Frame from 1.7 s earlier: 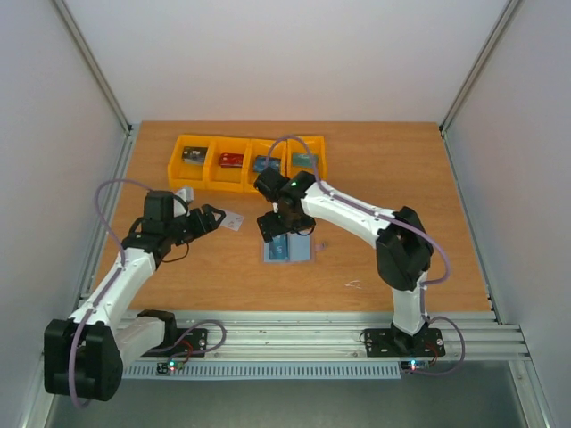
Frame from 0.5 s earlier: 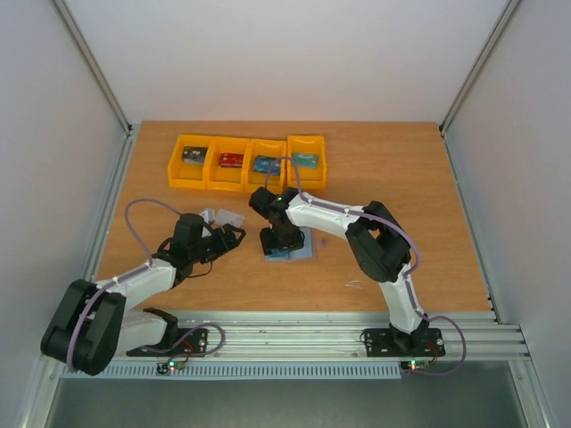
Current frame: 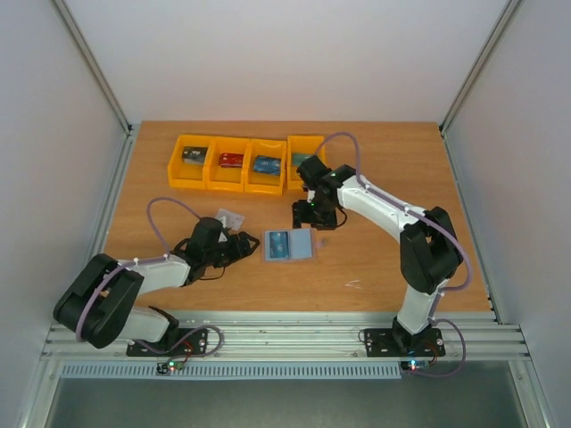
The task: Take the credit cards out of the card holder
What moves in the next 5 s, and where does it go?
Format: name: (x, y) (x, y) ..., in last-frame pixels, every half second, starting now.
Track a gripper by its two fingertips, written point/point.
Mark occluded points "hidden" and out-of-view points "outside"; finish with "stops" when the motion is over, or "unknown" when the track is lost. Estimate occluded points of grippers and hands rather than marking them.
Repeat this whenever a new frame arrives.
pink card holder with clear sleeves: (289, 244) (294, 246) (299, 238) (300, 219) (300, 199) (292, 184) (284, 187) (273, 184) (264, 180) (267, 187) (267, 189)
blue VIP credit card: (278, 244) (283, 246) (289, 240) (290, 220) (289, 200) (280, 187) (272, 191) (263, 188) (255, 186) (260, 193) (261, 197)
robot's left gripper: (243, 250)/(259, 242) (264, 243)/(279, 236) (276, 247)/(287, 244) (279, 242)/(293, 239) (272, 196)/(280, 201) (256, 181)/(262, 191) (260, 189)/(264, 200) (261, 195)/(261, 197) (250, 191)/(252, 192) (256, 201)/(257, 203) (256, 201)/(256, 203)
robot's right gripper: (294, 232)/(313, 226) (295, 242)/(311, 239) (295, 242)/(307, 240) (308, 237)/(308, 237) (302, 195)/(302, 195) (294, 184)/(294, 184) (287, 187)/(287, 187) (288, 190)/(292, 178) (283, 200)/(287, 189) (277, 195)/(279, 190) (274, 193)/(274, 193)

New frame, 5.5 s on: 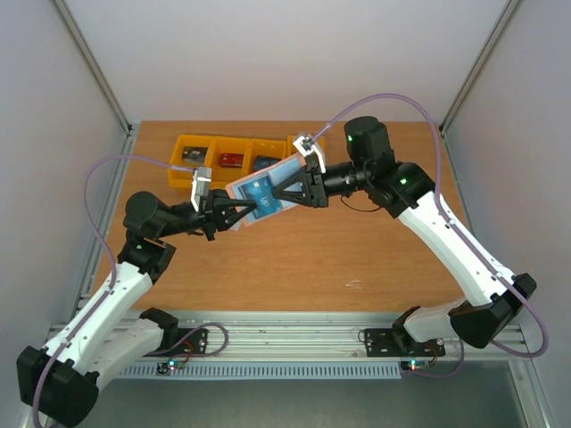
pink card holder with clear sleeves: (266, 189) (265, 189) (265, 190) (275, 197) (278, 198) (279, 200) (283, 217) (295, 255) (296, 270) stops
blue VIP credit card: (260, 197) (260, 199) (260, 200) (271, 203) (281, 201) (291, 200) (312, 191) (319, 203) (321, 212) (315, 209) (286, 212)
robot's left gripper: (255, 201)/(255, 204) (254, 202)/(254, 204) (253, 201)/(254, 205) (255, 202)/(256, 208) (256, 205)/(256, 206) (256, 206)/(256, 207) (259, 216)/(259, 217) (277, 251)/(277, 251) (275, 261)/(283, 268) (256, 225)/(270, 246) (229, 216)/(230, 246)
robot's right gripper: (273, 196)/(273, 194) (270, 196)/(270, 195) (266, 196)/(266, 196) (280, 199)/(280, 199) (289, 198)/(289, 198) (300, 194)/(300, 194) (321, 184)/(321, 184) (329, 193)/(329, 193) (327, 207)/(327, 207) (326, 203)/(326, 203) (287, 195)/(287, 195)

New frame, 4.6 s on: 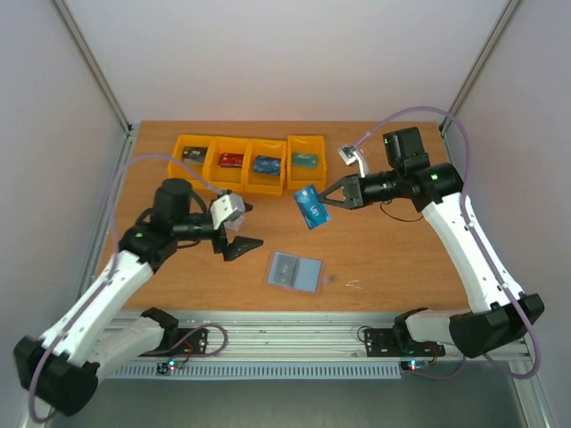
blue VIP credit card: (312, 207) (276, 215) (241, 223) (228, 235) hidden hidden (268, 168) (268, 168) hidden hidden (265, 167)
robot's left gripper: (252, 208)/(262, 242) (237, 224)/(234, 239) (239, 226)/(238, 227) (226, 240)/(226, 240) (242, 224)/(242, 224) (265, 163)/(265, 163) (268, 154)/(268, 154) (270, 157)/(270, 157) (272, 155)/(269, 161) (274, 152)/(268, 171) (271, 111)/(272, 141)
robot's right gripper: (318, 199)/(318, 199) (271, 202)/(271, 202) (246, 213)/(246, 213) (278, 176)/(305, 157) (340, 199)/(368, 179) (364, 193)/(394, 182) (365, 190)/(394, 182) (364, 189)/(392, 181) (363, 188)/(391, 180) (363, 187)/(391, 179) (363, 174)/(393, 166)

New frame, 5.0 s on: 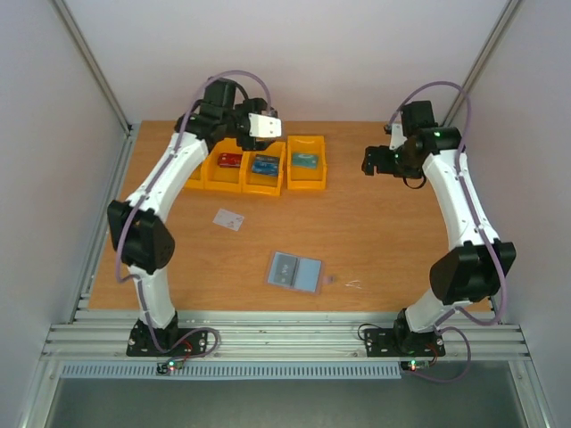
robot's left gripper: (271, 111)/(272, 141) (263, 135)/(265, 155) (268, 152)/(267, 166) (268, 154)/(267, 166) (270, 157)/(268, 168) (271, 158)/(269, 173) (267, 165)/(267, 166) (266, 180)/(266, 180) (267, 169)/(267, 169) (267, 162)/(268, 164) (250, 120)/(262, 142)
robot's right gripper: (363, 174)/(393, 165) (341, 163)/(368, 155) (340, 169)/(366, 162) (340, 172)/(366, 165) (341, 173)/(367, 165) (341, 174)/(367, 166) (341, 175)/(367, 167) (340, 175)/(367, 167) (340, 175)/(367, 167) (340, 175)/(367, 167) (335, 176)/(362, 169)

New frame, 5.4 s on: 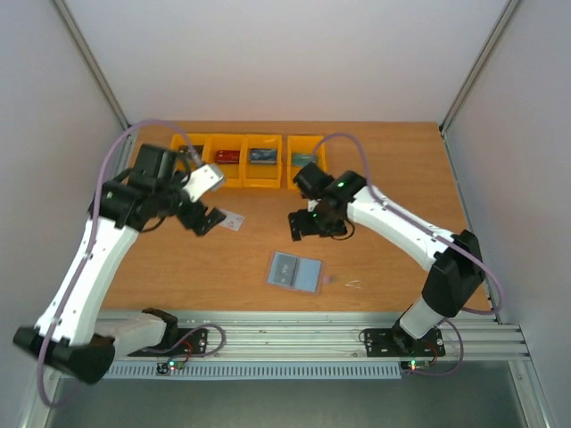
pink card holder with clear sleeves: (295, 272) (295, 272) (294, 272) (295, 273) (298, 274) (299, 275) (290, 275) (290, 271) (293, 266) (283, 253) (269, 237)
robot's left gripper: (200, 189)/(223, 217) (175, 227)/(203, 254) (162, 234)/(194, 261) (176, 231)/(204, 259) (214, 231)/(235, 231) (247, 267)/(267, 261) (273, 263)/(287, 259) (276, 261)/(283, 261) (272, 265)/(280, 266) (280, 277)/(286, 279) (288, 262)/(289, 263)
robot's right gripper: (295, 241)/(323, 228) (273, 270)/(301, 257) (270, 277)/(296, 270) (271, 278)/(286, 273) (293, 262)/(313, 253) (320, 276)/(335, 273) (308, 278)/(315, 278) (303, 267)/(303, 267) (300, 263)/(300, 263) (303, 271)/(303, 271) (306, 254)/(317, 251)

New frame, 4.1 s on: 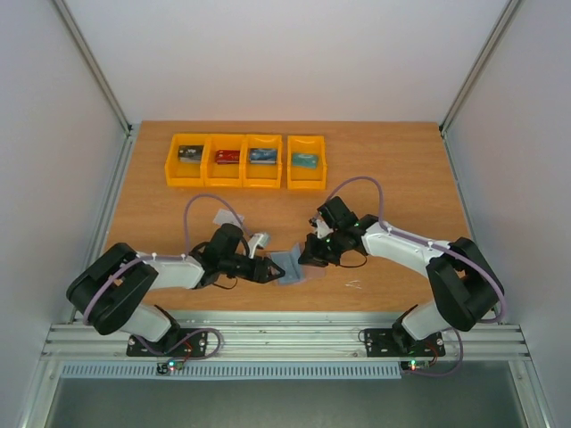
pink card holder with clear sleeves: (294, 265) (279, 249) (265, 233) (250, 217) (231, 215) (228, 218) (228, 221) (232, 229) (236, 243) (235, 244) (208, 215)
robot's left gripper: (276, 271)/(284, 273) (285, 275)/(285, 276) (284, 232)/(285, 233) (231, 224)/(232, 226) (227, 224)/(227, 226) (227, 229)/(228, 231) (227, 231)/(228, 232) (226, 225)/(231, 241) (229, 231)/(227, 244) (226, 240)/(226, 242) (180, 203)/(182, 204)
robot's right gripper: (299, 262)/(299, 262) (303, 273)/(303, 273) (305, 233)/(318, 224) (286, 236)/(291, 197) (244, 257)/(249, 215) (220, 223)/(241, 187) (230, 216)/(234, 209) (233, 222)/(234, 221) (236, 243)/(236, 241) (235, 249)/(235, 248) (274, 235)/(286, 218)

